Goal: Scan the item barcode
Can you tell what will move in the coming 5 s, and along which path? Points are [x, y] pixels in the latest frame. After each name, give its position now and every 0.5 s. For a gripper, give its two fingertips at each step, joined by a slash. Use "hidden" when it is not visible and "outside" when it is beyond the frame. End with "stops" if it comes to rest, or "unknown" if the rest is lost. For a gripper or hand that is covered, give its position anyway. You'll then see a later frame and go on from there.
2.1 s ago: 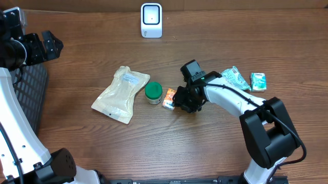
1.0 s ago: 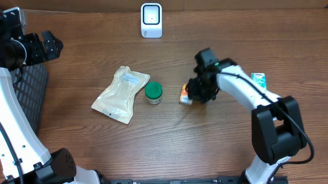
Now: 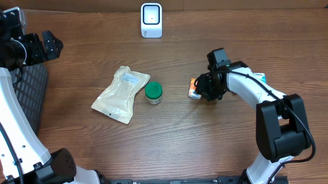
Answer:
orange tissue pack: [195, 88] [193, 86] [188, 71] [189, 57] [192, 49] [194, 44] [195, 51] [194, 36] [188, 2] hidden hidden
robot's right gripper: [197, 93]/[202, 95] [196, 99]/[197, 99] [192, 74]/[193, 74] [192, 69]/[193, 69] [191, 62]/[191, 62] [197, 56]/[197, 56] [192, 68]/[192, 68] [205, 46]/[205, 46] outside [168, 1]/[168, 1] [163, 9]/[163, 9]

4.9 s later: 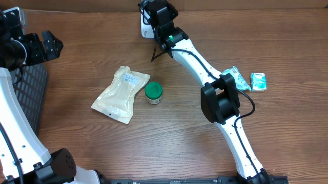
orange tissue pack: hidden hidden hidden [249, 47] [255, 68] [248, 81] hidden hidden [248, 80] stops
robot's right gripper: [164, 6]/[164, 6] [161, 13]/[161, 13] [166, 14]/[166, 14] [251, 46]/[251, 47] [256, 77]/[257, 77] [247, 80]/[255, 85] [211, 63]/[223, 65] [152, 85]/[172, 71] [149, 98]/[162, 79] [148, 99]/[160, 80] [152, 98]/[160, 87]

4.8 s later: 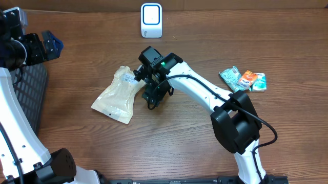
jar with green lid: [154, 93] [156, 94] [176, 81] [179, 81] [179, 82] [179, 82] [180, 82] [177, 71] [175, 55] [184, 48] [194, 42]
robot's right gripper: [152, 101]/[162, 86] [154, 97]/[164, 88] [172, 79]/[186, 81] [174, 78]/[189, 84] [174, 77]/[197, 68] [174, 87]/[191, 72] [177, 84]/[188, 75] [170, 72]/[182, 68] [184, 50]/[190, 52] [196, 44]/[201, 43] [203, 49]/[209, 44]

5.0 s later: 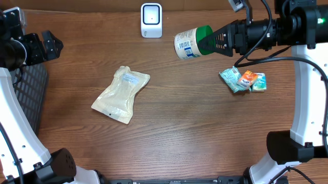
jar with green lid: [194, 42] [173, 18] [160, 4] hidden hidden hidden hidden [213, 50] [231, 54] [240, 58] [240, 60]
robot's right gripper: [203, 49]/[209, 44] [176, 33]/[190, 26] [157, 2]/outside [156, 6]/outside [159, 10]/outside [159, 13]/outside [160, 29]/[168, 16] [209, 50]/[225, 48] [234, 55]/[248, 57] [239, 50]/[252, 53] [236, 57]/[252, 61]

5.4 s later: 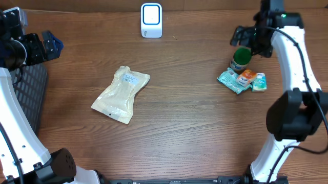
beige food pouch: [120, 95] [120, 95] [120, 95] [120, 94] [120, 93] [132, 91] [175, 86] [181, 89] [186, 93] [191, 96] [191, 96]
robot's right gripper: [232, 44]/[255, 52] [176, 67]/[194, 71] [140, 94]/[154, 97] [125, 98]/[138, 101] [122, 93]/[132, 95] [140, 94]/[141, 94] [180, 85]/[180, 85] [205, 78]/[205, 78] [185, 99]/[194, 87] [145, 113]/[159, 100] [187, 74]/[201, 68]

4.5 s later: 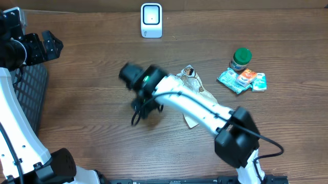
beige food pouch: [191, 96] [191, 96] [191, 96] [187, 98] [182, 101] [186, 100] [194, 92] [182, 100] [181, 104] [188, 102] [194, 99]
robot's right gripper: [145, 113]/[159, 100] [187, 74]/[201, 68] [206, 82]/[217, 79] [195, 91]/[204, 88] [186, 99]/[190, 97] [192, 97]/[192, 97] [194, 90]/[194, 90] [180, 94]/[182, 94] [175, 99]/[175, 99] [198, 91]/[198, 91] [195, 93]/[195, 93]

